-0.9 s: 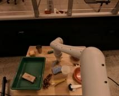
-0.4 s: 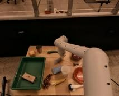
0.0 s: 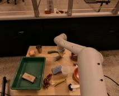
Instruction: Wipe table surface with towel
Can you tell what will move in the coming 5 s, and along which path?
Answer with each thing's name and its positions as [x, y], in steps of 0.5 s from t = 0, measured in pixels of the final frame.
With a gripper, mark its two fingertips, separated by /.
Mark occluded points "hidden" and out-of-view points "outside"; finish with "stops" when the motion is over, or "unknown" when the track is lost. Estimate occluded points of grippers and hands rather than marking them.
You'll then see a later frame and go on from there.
small grey towel: [58, 58] [55, 60] [53, 62] [57, 62] [58, 60] [56, 59] [53, 61] [55, 62] stops
robot's right gripper: [61, 57]/[61, 56] [57, 58]/[56, 57] [55, 62]/[55, 62] [61, 62]/[60, 61] [62, 59]/[62, 58] [59, 58]/[58, 58] [56, 60]/[56, 60] [58, 61]/[58, 60] stops

